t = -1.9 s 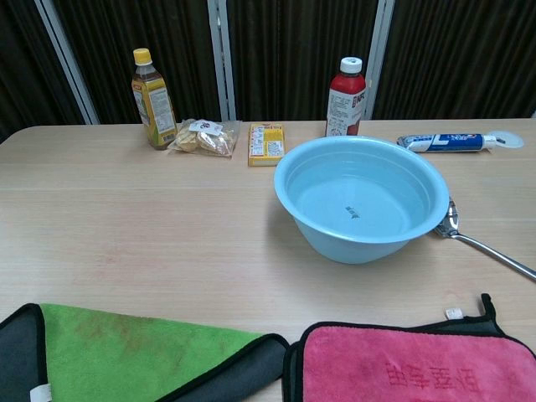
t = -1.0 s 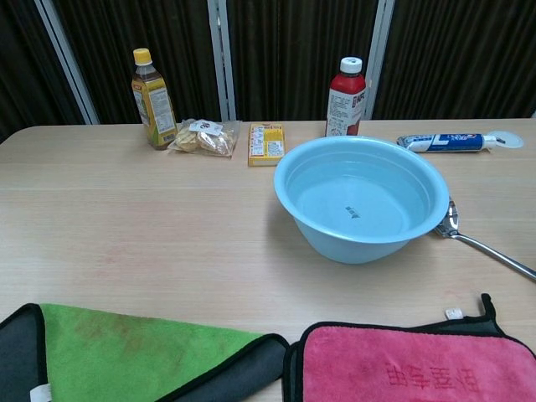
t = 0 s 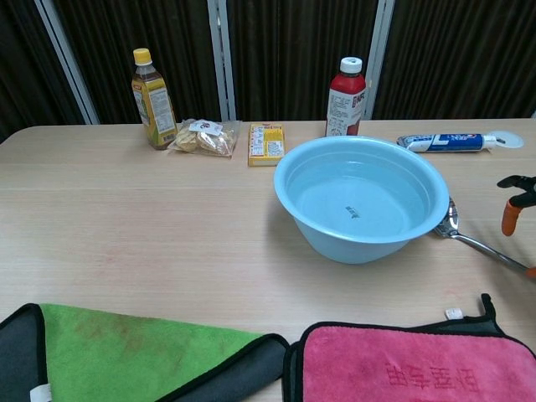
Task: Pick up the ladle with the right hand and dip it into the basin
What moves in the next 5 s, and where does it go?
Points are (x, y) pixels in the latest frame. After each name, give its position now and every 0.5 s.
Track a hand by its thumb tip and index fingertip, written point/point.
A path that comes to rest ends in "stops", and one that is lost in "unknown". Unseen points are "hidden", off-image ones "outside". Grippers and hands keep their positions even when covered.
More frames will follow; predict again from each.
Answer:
metal ladle: (496, 253) (496, 253) (496, 253) (496, 253) (496, 253) (496, 253) (496, 253) (496, 253) (497, 253) (498, 260) (510, 265)
right robot hand: (528, 272)/(508, 232) (534, 270)/(520, 229) (534, 274)/(525, 235) (534, 277)/(533, 238) (534, 286)/(534, 248) (531, 290)/(528, 253) (529, 291)/(526, 256) (529, 287)/(527, 261) (531, 281)/(530, 267) (534, 282)/(533, 270) (534, 286)/(534, 273)

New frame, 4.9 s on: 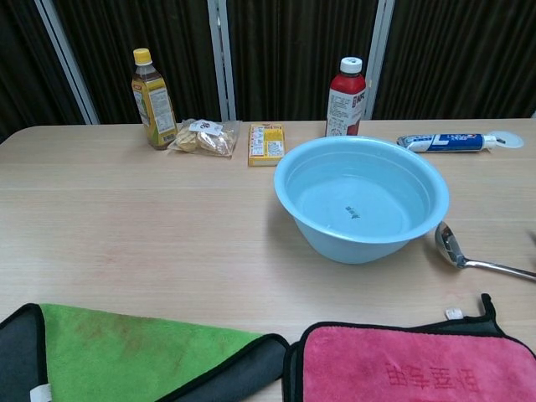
metal ladle: (508, 267) (521, 256) (531, 237) (534, 199) (534, 152) (523, 173) (494, 204) (458, 205) (428, 209) (408, 211) (395, 202)
right robot hand: (534, 286)/(534, 273) outside outside outside outside outside outside (515, 194)/(513, 182) (477, 200)/(474, 189) (454, 202)/(451, 193) (444, 190)/(440, 181)

